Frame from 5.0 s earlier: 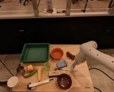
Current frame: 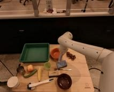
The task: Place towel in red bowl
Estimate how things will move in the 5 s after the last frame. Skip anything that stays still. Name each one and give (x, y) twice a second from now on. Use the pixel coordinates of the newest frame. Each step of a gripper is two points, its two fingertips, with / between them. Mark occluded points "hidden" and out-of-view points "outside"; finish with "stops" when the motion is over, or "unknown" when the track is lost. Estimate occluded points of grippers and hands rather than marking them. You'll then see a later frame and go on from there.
small grey-blue towel: (60, 57) (60, 57) (60, 57) (60, 56) (59, 56) (59, 56) (59, 55) (59, 55) (58, 55) stops
robot's right gripper: (61, 54)/(60, 54) (60, 54)/(59, 54) (59, 54)/(58, 53) (58, 53)/(57, 53) (57, 53)/(57, 52) (57, 52)/(56, 52) (57, 51)/(56, 51) (57, 51)/(56, 51) (57, 51)/(56, 51) stops

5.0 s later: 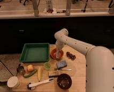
robot's right gripper: (58, 51)/(56, 50) (58, 51)/(57, 50) (58, 51)/(57, 50) (58, 51)/(57, 50) (58, 51)/(57, 50) (59, 51)/(57, 50) (59, 51)/(57, 51) (59, 51)/(57, 51) (59, 51)/(57, 51) (60, 52)/(56, 50) (63, 52)/(53, 49)

